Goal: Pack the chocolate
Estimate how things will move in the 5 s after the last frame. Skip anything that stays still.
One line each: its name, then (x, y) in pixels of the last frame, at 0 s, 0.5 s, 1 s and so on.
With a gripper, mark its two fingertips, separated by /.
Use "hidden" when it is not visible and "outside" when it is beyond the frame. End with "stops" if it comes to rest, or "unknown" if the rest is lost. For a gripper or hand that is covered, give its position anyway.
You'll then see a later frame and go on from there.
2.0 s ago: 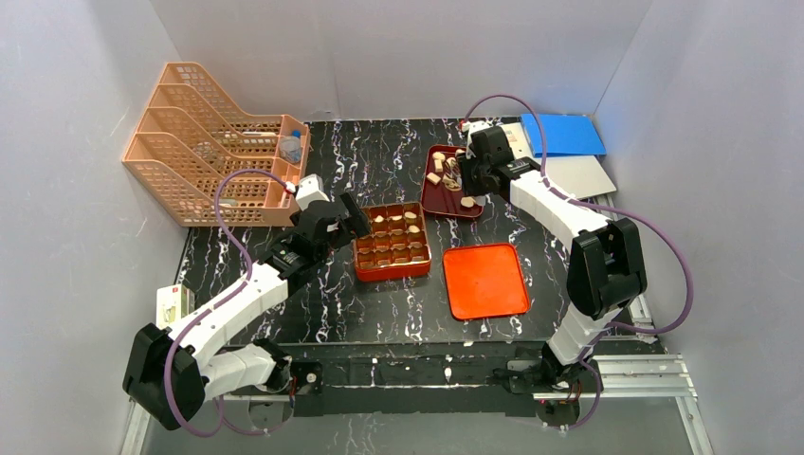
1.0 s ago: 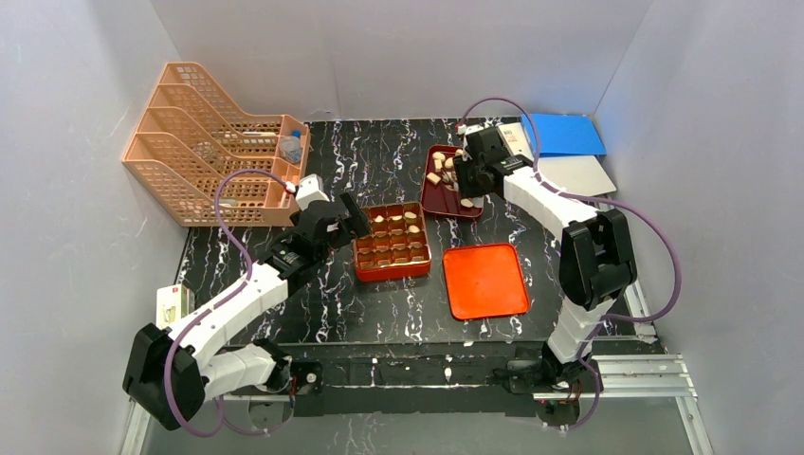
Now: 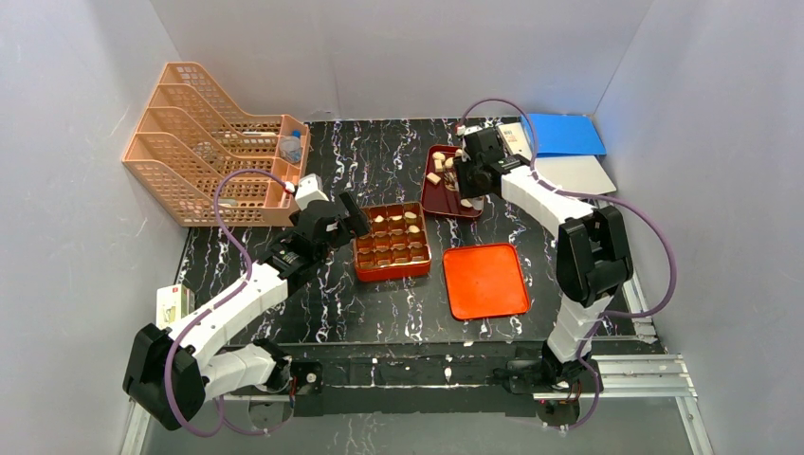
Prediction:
white chocolate piece: (446, 175) (447, 165) (423, 188) (409, 211) (401, 225) (400, 224) (399, 224) stops
metal tongs: (459, 187) (462, 179) (439, 203) (426, 225) (418, 239) (418, 239) (416, 238) (416, 238) (415, 237) (415, 235) (421, 223)
robot's right gripper: (461, 191)/(473, 189) (463, 185)/(475, 183) (431, 215)/(443, 210) (418, 248)/(429, 241) (423, 248)/(434, 242) (422, 248)/(434, 242) (421, 250)/(433, 244) (419, 247)/(431, 240) (419, 247)/(431, 240) (418, 246)/(430, 239) (420, 233)/(432, 227)

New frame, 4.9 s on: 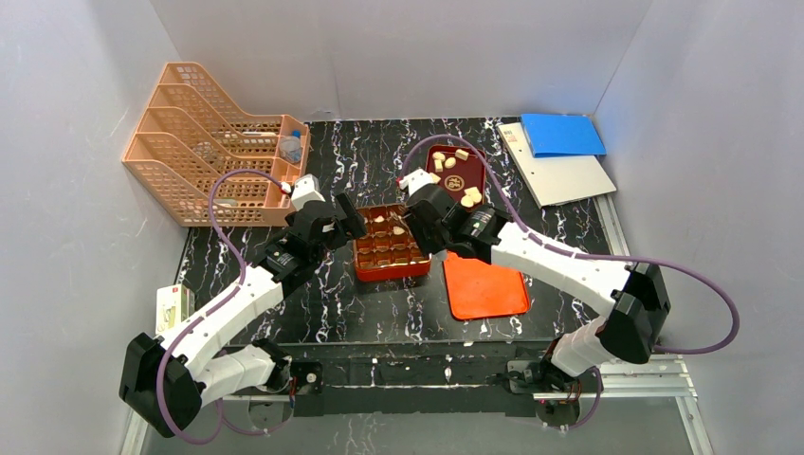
metal tongs: (415, 231) (436, 203) (452, 187) (456, 184) (454, 187) (454, 188) (454, 190) (454, 190) (454, 191) (454, 185) (441, 187)
robot's right gripper: (418, 240)/(430, 234) (439, 212)/(451, 207) (461, 196)/(472, 192) (459, 193)/(471, 187) (461, 194)/(474, 188) (459, 198)/(473, 192) (461, 199)/(474, 194) (459, 195)/(471, 190) (457, 197)/(467, 193) (459, 191)/(468, 187) (451, 190)/(461, 186)

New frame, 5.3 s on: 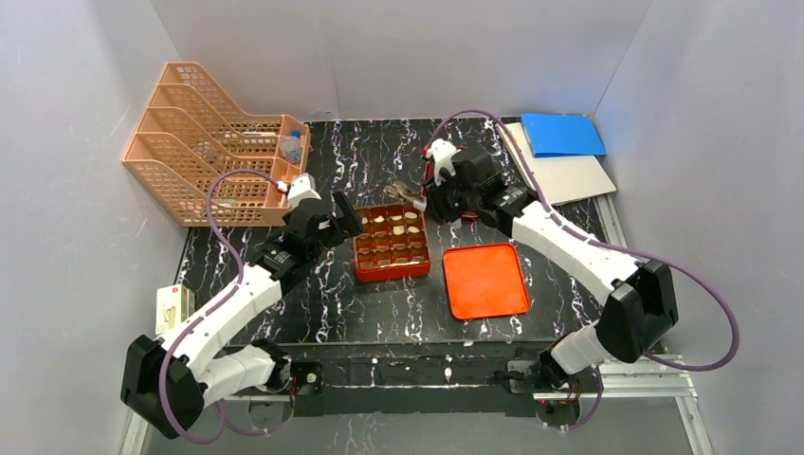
white chocolate piece: (393, 190) (379, 218) (383, 223) (383, 223) (383, 224) (382, 226) stops
metal tongs: (416, 201) (401, 229) (404, 235) (404, 236) (404, 236) (404, 238) (403, 241) (407, 235) (413, 225) (448, 187) (452, 177)
robot's right gripper: (427, 210)/(437, 204) (409, 242)/(418, 234) (415, 246)/(425, 238) (414, 247)/(425, 239) (414, 247)/(424, 240) (413, 248)/(423, 241) (413, 250)/(423, 242) (411, 250)/(422, 242) (414, 240)/(424, 232) (447, 196)/(459, 191) (459, 182)/(471, 179)

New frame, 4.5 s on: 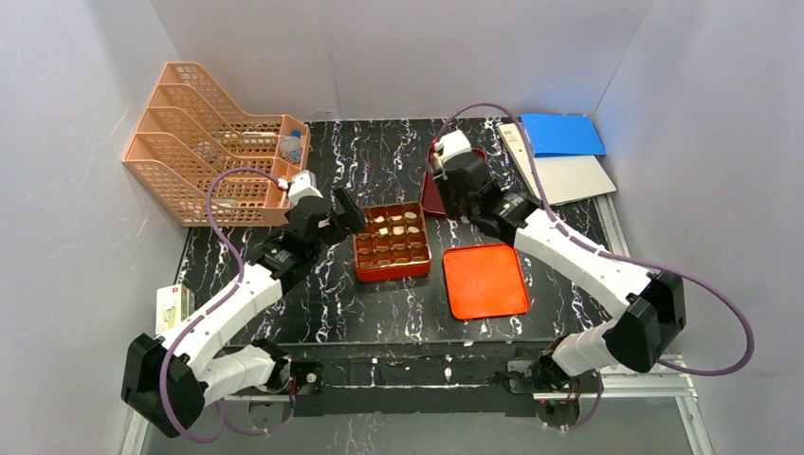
robot's right gripper: (446, 196)/(458, 192) (459, 182)/(471, 179) (454, 174)/(467, 171) (449, 178)/(463, 174) (452, 178)/(465, 175) (452, 181)/(464, 178) (452, 182)/(463, 179) (457, 178)/(468, 176) (462, 183)/(473, 180) (461, 190)/(474, 187) (461, 192)/(475, 189)

